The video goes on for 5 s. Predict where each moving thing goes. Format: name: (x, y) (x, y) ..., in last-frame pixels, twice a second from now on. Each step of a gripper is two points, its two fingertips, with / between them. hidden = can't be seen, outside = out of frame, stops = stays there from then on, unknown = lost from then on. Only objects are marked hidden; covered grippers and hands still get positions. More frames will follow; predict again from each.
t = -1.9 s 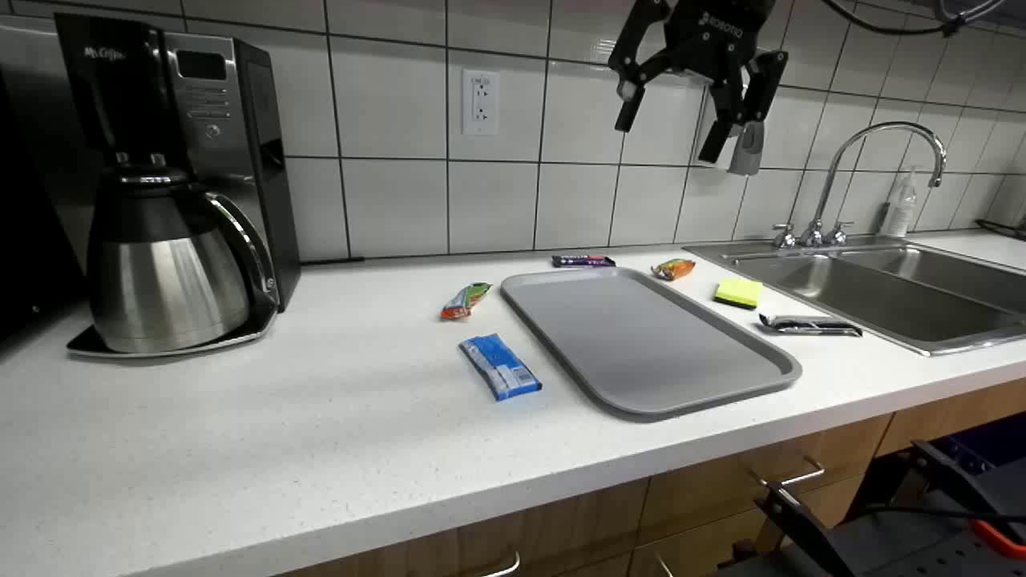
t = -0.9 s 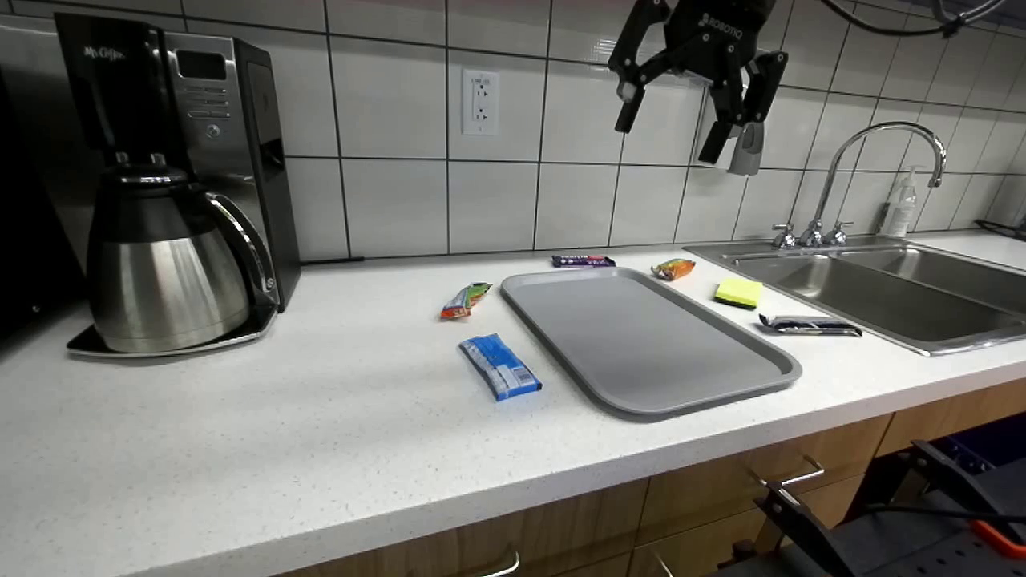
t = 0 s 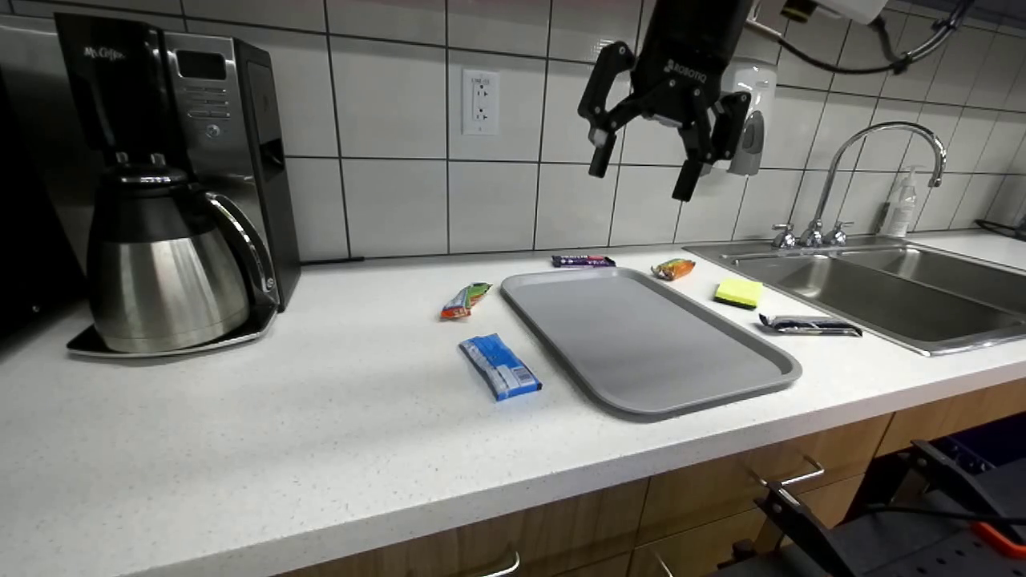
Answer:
gripper: (675, 199)/(601, 179) (645, 230)/(574, 217) (611, 252)/(545, 244) (587, 268)/(526, 269) (560, 285)/(499, 294) (539, 312)/(477, 328) (530, 333)/(468, 350) (526, 344)/(466, 362) (526, 345)/(466, 363) (517, 354)/(478, 366) (506, 357)/(486, 363)

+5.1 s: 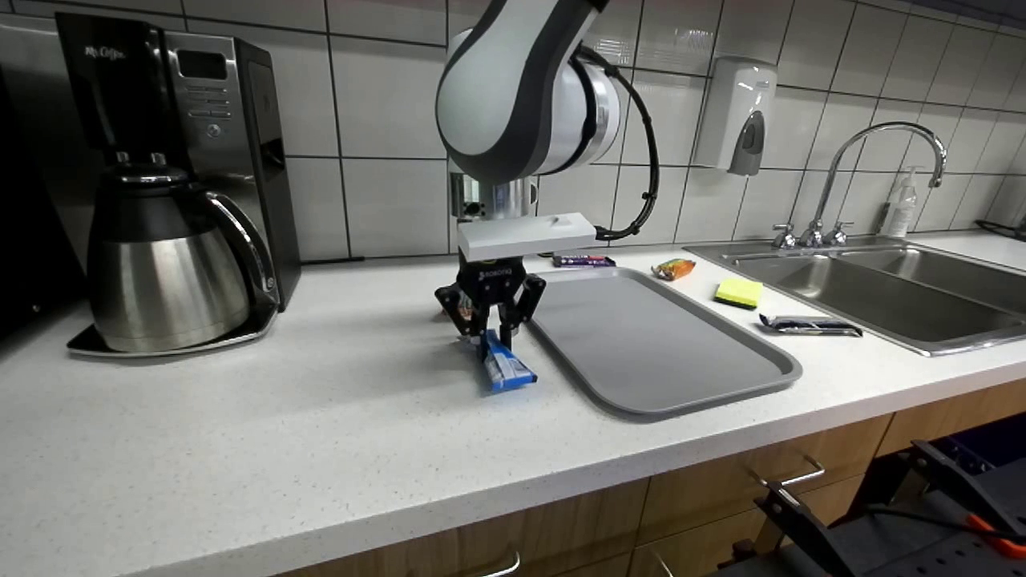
blue snack packet: (500, 359) (498, 319) (526, 290) (562, 286) (595, 303) (622, 321) (649, 338) (648, 369) stops
gripper: (504, 354)/(484, 359) (495, 314)/(478, 317) (523, 285)/(510, 287) (557, 274)/(546, 276) (595, 304)/(584, 306) (632, 321)/(621, 324) (642, 333)/(632, 336) (651, 343)/(630, 351) (664, 328)/(613, 346) (654, 305)/(599, 321) (626, 282)/(570, 293)

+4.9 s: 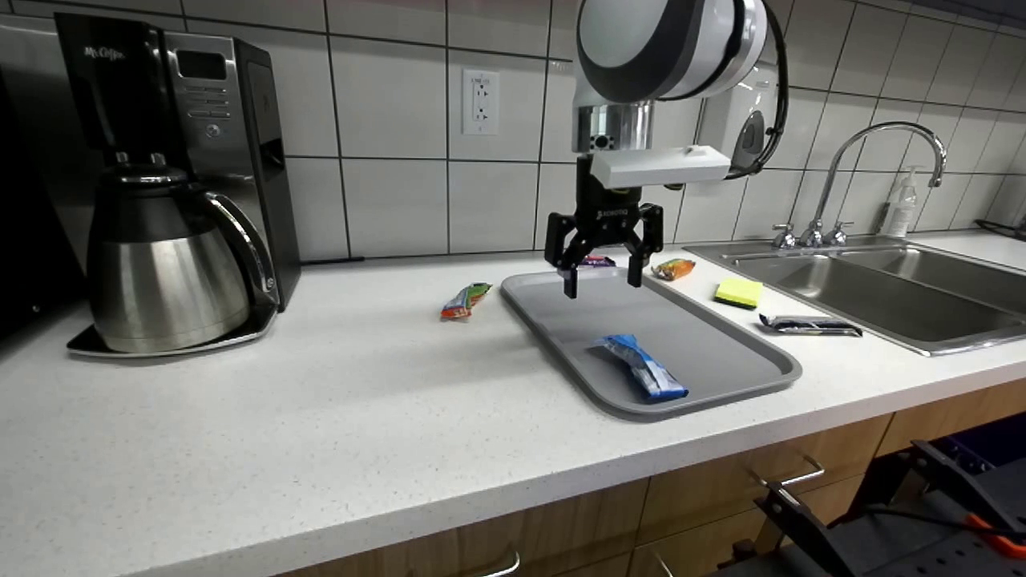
gripper: (630, 285)/(574, 297) (602, 270)/(544, 278) (569, 271)/(509, 275) (536, 277)/(477, 278) (518, 284)/(460, 285) (507, 290)/(451, 290) (502, 297)/(447, 297) (499, 301)/(445, 300) (491, 301)/(448, 300) (474, 303)/(462, 302) (473, 302)/(463, 301)

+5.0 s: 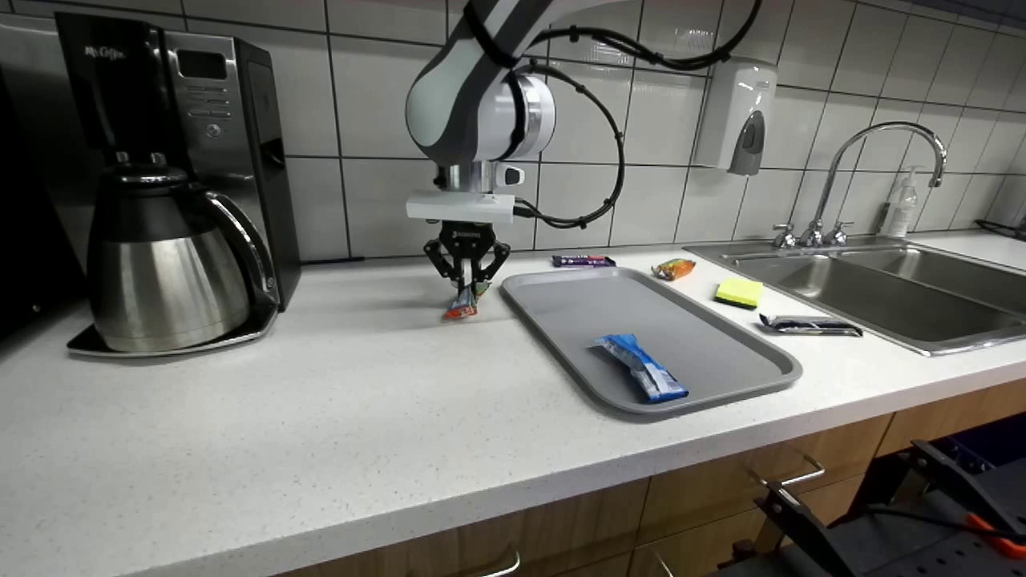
multicoloured snack packet: (465, 300) (470, 276) (501, 253) (540, 256) (560, 270) (580, 285) (592, 298) (592, 310) (590, 324) stops
gripper: (473, 302)/(463, 301) (475, 278)/(465, 277) (505, 257)/(495, 256) (543, 260)/(533, 259) (577, 279)/(567, 279) (591, 292)/(582, 293) (592, 301)/(583, 301) (594, 312)/(584, 313) (607, 308)/(569, 310) (610, 277)/(556, 278) (611, 260)/(556, 261)

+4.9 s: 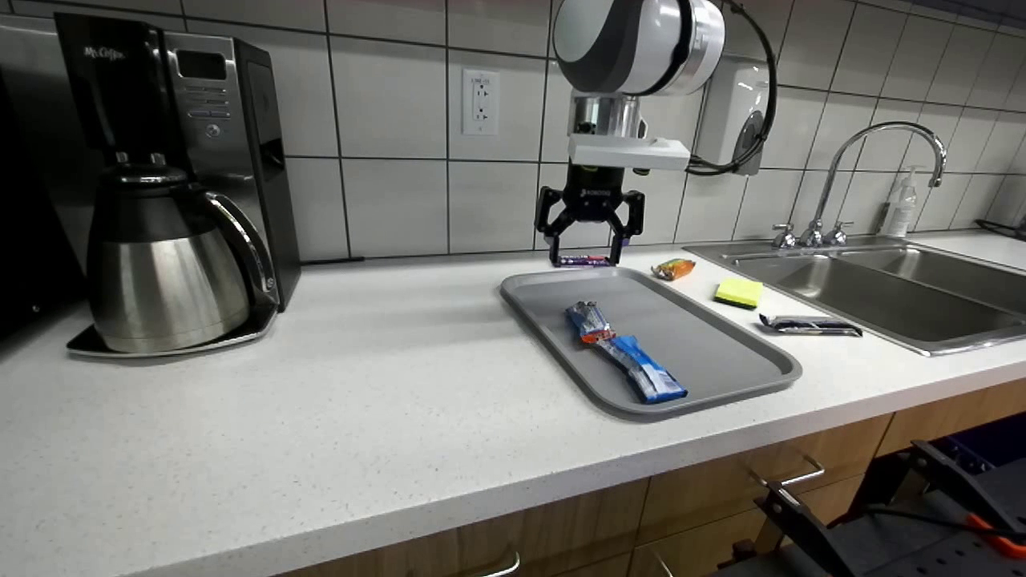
gripper: (611, 261)/(556, 262) (611, 260)/(556, 261) (610, 260)/(555, 261) (610, 257)/(554, 253) (615, 257)/(563, 249) (609, 255)/(563, 245) (600, 253)/(559, 241) (598, 250)/(560, 239) (604, 250)/(570, 239) (607, 255)/(575, 244) (604, 261)/(574, 251)

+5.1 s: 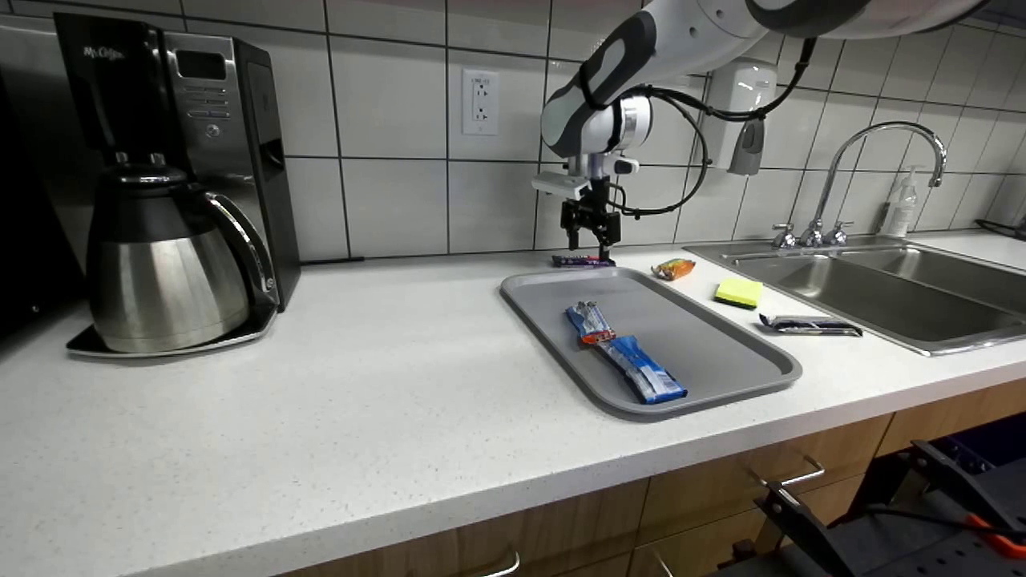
purple snack bar: (583, 261) (583, 261) (583, 261) (583, 261) (584, 261) (585, 261) (582, 257) (579, 253) (575, 242) stops
gripper: (604, 261)/(574, 251) (605, 259)/(577, 248) (604, 261)/(577, 251) (602, 266)/(575, 255) (600, 267)/(574, 256) (591, 265)/(580, 260) (588, 262)/(579, 258) (583, 256)/(575, 252) (582, 245)/(573, 241) stops

